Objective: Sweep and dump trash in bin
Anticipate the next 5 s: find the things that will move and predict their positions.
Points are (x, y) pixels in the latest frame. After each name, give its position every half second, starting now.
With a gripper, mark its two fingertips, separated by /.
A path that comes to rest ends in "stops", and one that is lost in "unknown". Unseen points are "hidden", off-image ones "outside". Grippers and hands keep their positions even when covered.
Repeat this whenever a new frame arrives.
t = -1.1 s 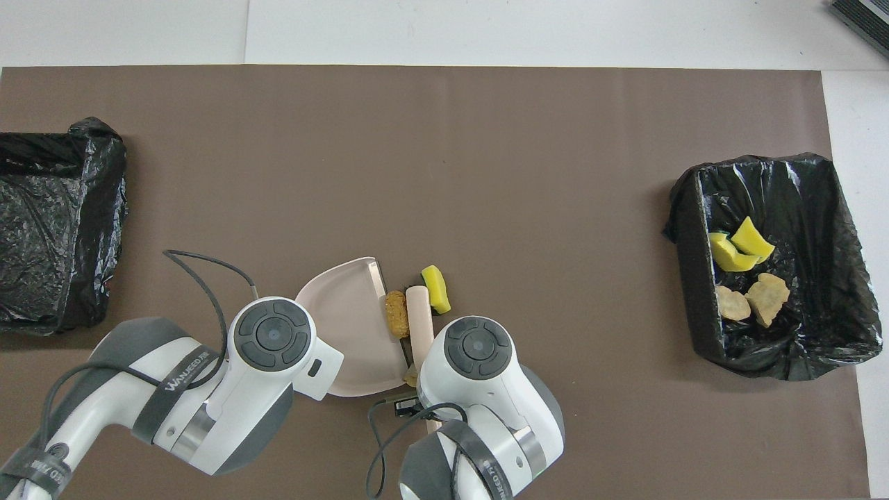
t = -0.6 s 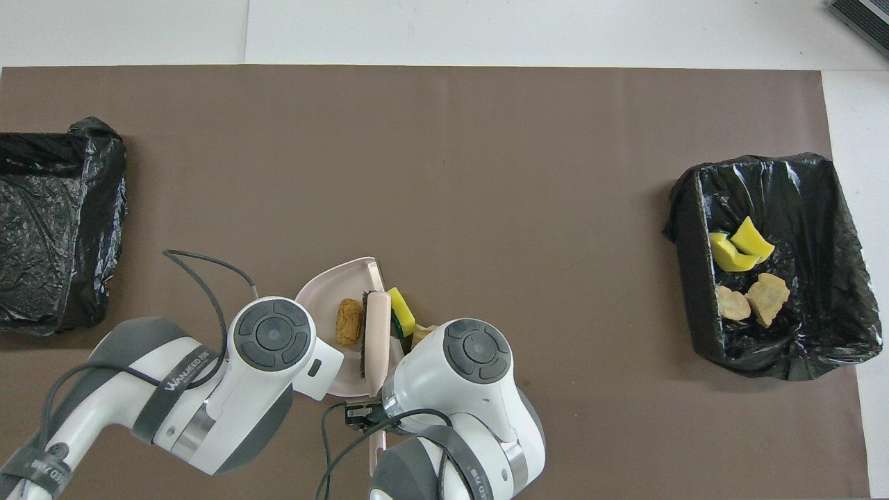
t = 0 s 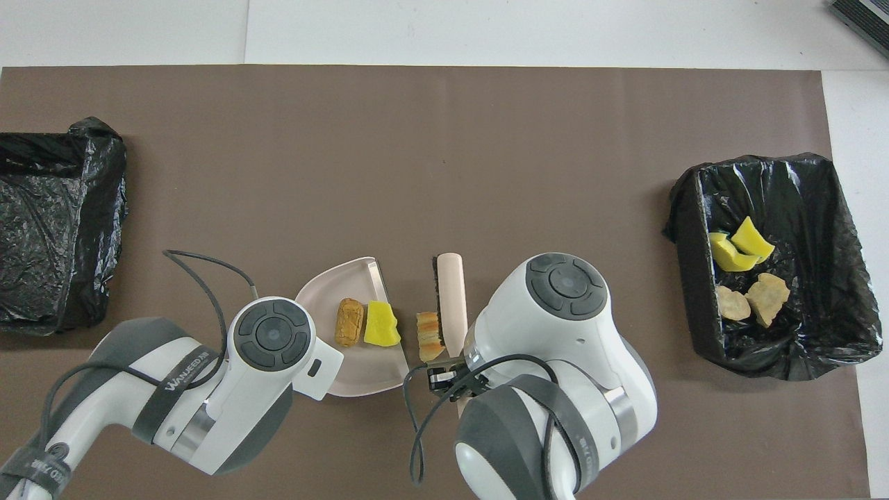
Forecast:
pale pink dustpan: (332, 331) (329, 332) (321, 336) (312, 336) (290, 321) (165, 268) (40, 229) (8, 203) hidden hidden (31, 169)
beige hand brush: (457, 350) (474, 369) (413, 384) (401, 376) (441, 358) (408, 403) (388, 417) stops
brown bread roll: (349, 322) (345, 323) (335, 324) (309, 314) (283, 299) (158, 254) (24, 226) hidden hidden (18, 229) (18, 229)
yellow sponge piece: (381, 324) (377, 326) (359, 332) (331, 324) (308, 309) (188, 260) (60, 231) hidden hidden (2, 261) (1, 267)
striped croissant piece: (432, 336) (423, 339) (388, 349) (358, 346) (340, 332) (228, 281) (75, 246) (3, 225) hidden (40, 275) (39, 275)
robot's left gripper: (271, 362)/(266, 344) (270, 362)/(266, 344) (263, 356)/(261, 338) (259, 351)/(259, 333) (232, 330)/(233, 312) (97, 294)/(96, 273) outside outside outside outside outside
robot's right gripper: (469, 393)/(453, 394) (500, 405)/(485, 408) (407, 430)/(392, 431) (410, 414)/(395, 415) (456, 397)/(440, 399) (424, 450)/(407, 452) (400, 460)/(385, 462) (419, 449)/(373, 454) (483, 398)/(420, 404) (574, 327)/(508, 341) (587, 318)/(520, 331)

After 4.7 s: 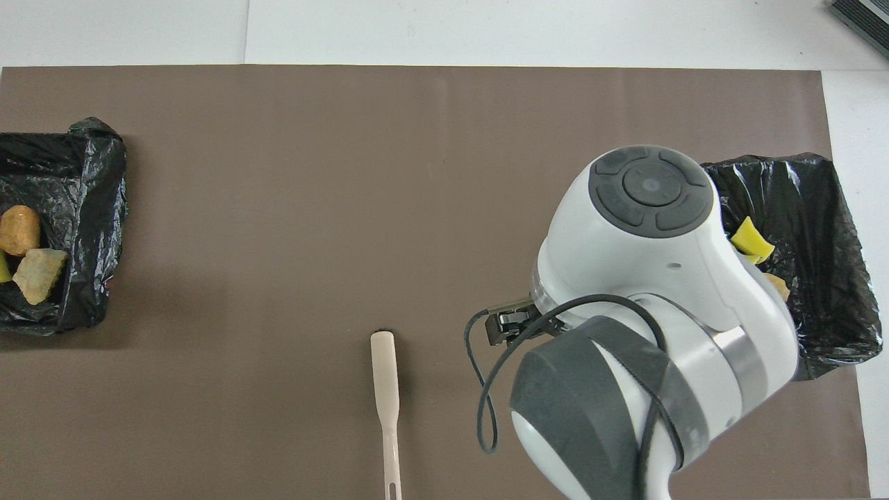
pale pink dustpan: hidden (31, 169) (200, 183) (305, 206) (393, 225) (416, 222) stops
robot's left gripper: outside outside (122, 223)/(112, 205) (293, 256)/(277, 245) (372, 265)/(354, 260) (420, 255)/(402, 254) (420, 249)/(394, 248) (396, 222)/(338, 220) (245, 209)/(171, 200) (89, 243)/outside (97, 258)/(7, 248)
robot's right gripper: (579, 323)/(512, 337) (614, 301)/(547, 315) (756, 249)/(687, 260) (842, 236)/(768, 238) (839, 240)/(762, 234) (832, 247)/(755, 242) stops

